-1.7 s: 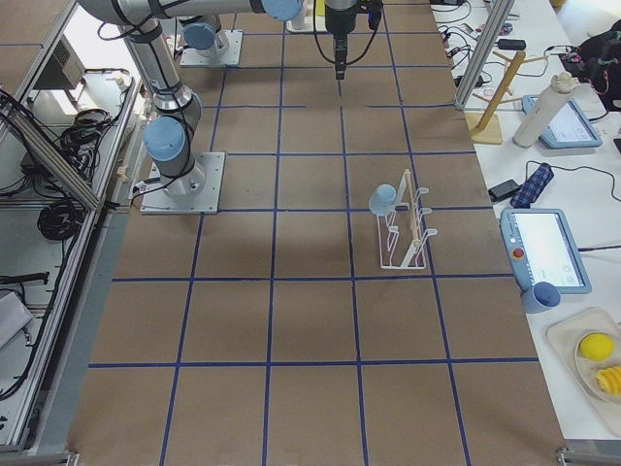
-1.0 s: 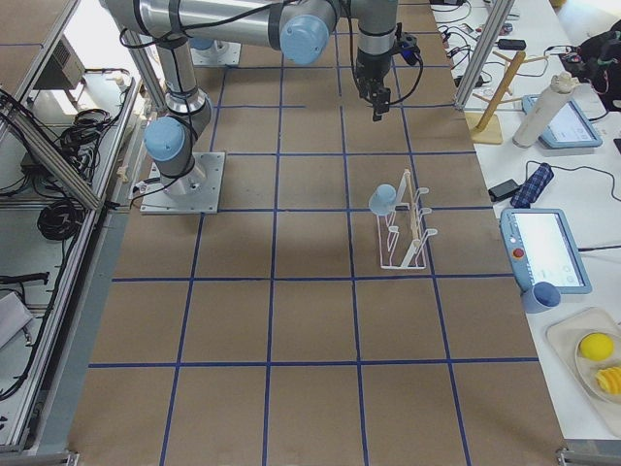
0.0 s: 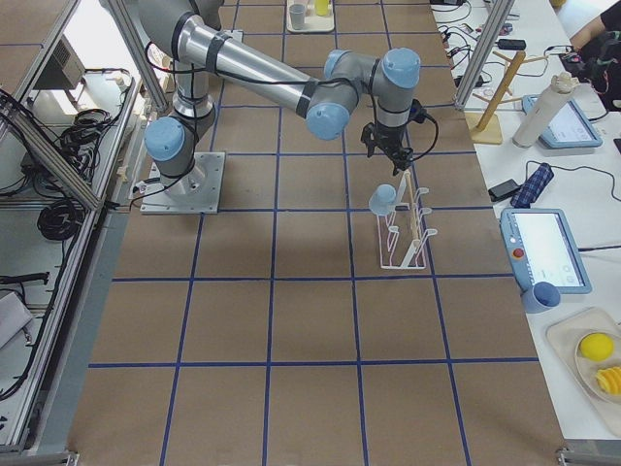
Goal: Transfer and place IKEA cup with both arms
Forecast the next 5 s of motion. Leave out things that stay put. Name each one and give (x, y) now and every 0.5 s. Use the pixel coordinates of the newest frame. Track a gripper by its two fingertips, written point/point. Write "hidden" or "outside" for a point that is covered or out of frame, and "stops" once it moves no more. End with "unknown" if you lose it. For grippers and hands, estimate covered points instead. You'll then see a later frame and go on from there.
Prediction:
robot's right gripper: (372, 155)/(395, 172) (374, 179)/(396, 197) (380, 182)/(401, 201) (379, 184)/(400, 203) (379, 185)/(398, 203) (380, 188)/(396, 202) (381, 187)/(396, 200) (381, 173)/(396, 186) (369, 138)/(384, 152) (345, 96)/(353, 116) (339, 57)/(339, 79)

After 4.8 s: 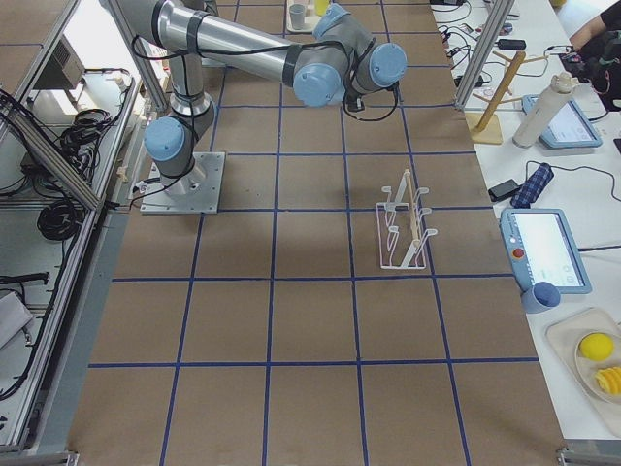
robot's right gripper: (339, 67)/(341, 89) (345, 31)/(341, 53) outside/(341, 20) outside outside outside outside outside outside outside/(330, 19) (328, 34)/(329, 62)

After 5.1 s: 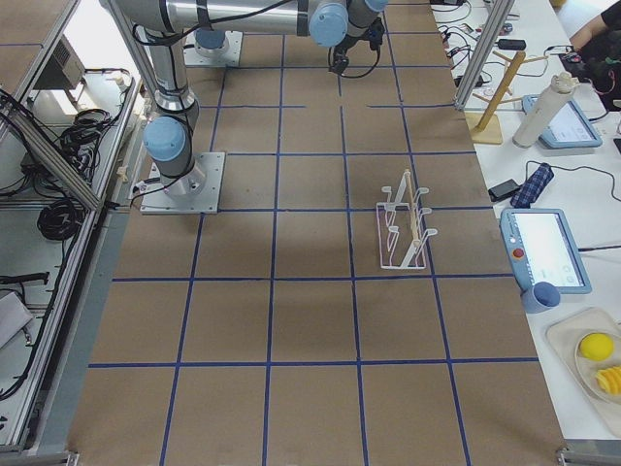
robot's left gripper: outside outside (327, 2)/(327, 2) (324, 12)/(324, 13) (320, 15)/(320, 16) (319, 17)/(319, 17) (319, 8)/(317, 16) outside outside outside outside
robot's right gripper: (330, 42)/(331, 69) (342, 55)/(341, 78) (356, 63)/(355, 82) (373, 55)/(373, 75) (359, 55)/(359, 74) (350, 57)/(349, 75) (345, 58)/(344, 76) stops

